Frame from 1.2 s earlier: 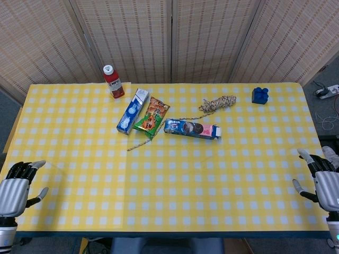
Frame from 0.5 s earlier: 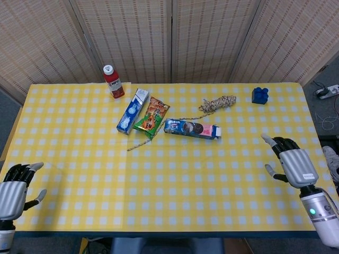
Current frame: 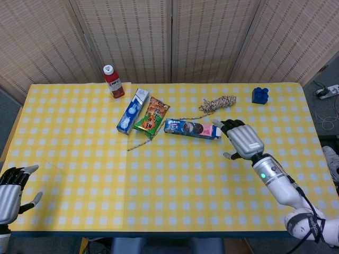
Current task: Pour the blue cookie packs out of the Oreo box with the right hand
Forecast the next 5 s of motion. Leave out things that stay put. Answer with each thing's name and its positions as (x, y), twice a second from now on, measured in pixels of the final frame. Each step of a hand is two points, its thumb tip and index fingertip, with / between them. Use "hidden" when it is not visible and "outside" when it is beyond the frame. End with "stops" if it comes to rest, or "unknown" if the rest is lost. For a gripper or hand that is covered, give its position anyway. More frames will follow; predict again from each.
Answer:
blue and pink Oreo box: (192, 129) (192, 129) (192, 129) (192, 129) (192, 129) (192, 129) (186, 135) (169, 143) (148, 147) (152, 142) (177, 135)
blue cookie pack: hidden hidden hidden hidden hidden hidden hidden hidden hidden (142, 163) (134, 168)
left robot hand: (41, 193)/(38, 166) (39, 193)/(35, 166) (35, 194)/(30, 168) (30, 196)/(25, 169) (27, 197)/(22, 171) (26, 198)/(20, 172) (27, 198)/(22, 172) (29, 197)/(24, 171) (31, 197)/(26, 171) (33, 196)/(29, 170) (37, 195)/(33, 169)
right robot hand: (224, 154)/(213, 120) (205, 143)/(189, 112) (194, 140)/(181, 112) (185, 140)/(175, 113) (176, 140)/(168, 116) (174, 139)/(166, 119) (170, 144)/(161, 125) (158, 153)/(148, 134) (146, 154)/(135, 135) (152, 147)/(140, 127) (175, 140)/(165, 120)

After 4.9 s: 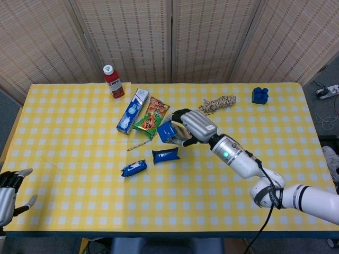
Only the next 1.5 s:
blue and pink Oreo box: (174, 134) (193, 140) (198, 141) (198, 141)
left robot hand: (37, 195)/(32, 169) (38, 195)/(35, 169) (37, 194)/(34, 168) (43, 191)/(40, 166)
right robot hand: (173, 140)/(163, 120) (193, 144)/(179, 119) (207, 145)/(194, 117) (247, 157)/(243, 126)

